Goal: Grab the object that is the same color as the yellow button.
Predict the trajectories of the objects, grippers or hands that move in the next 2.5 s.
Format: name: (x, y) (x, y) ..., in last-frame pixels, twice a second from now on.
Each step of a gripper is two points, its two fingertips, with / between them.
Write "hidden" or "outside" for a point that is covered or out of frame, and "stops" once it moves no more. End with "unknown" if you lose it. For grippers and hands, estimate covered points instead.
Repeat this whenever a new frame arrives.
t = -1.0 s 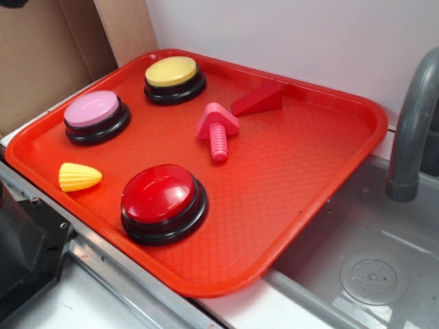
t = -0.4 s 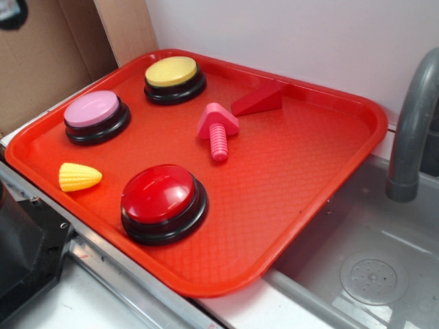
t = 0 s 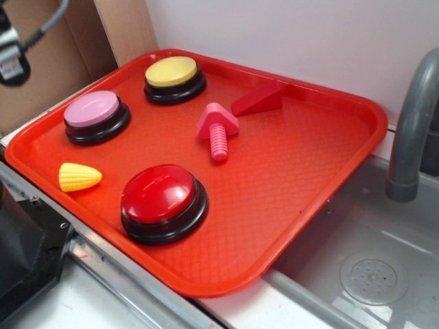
robot's right gripper: (10, 50)/(26, 73) (30, 95)/(36, 124) (57, 138)/(63, 170) (74, 162)/(83, 194) (79, 171)/(92, 196) (75, 171)/(86, 193)

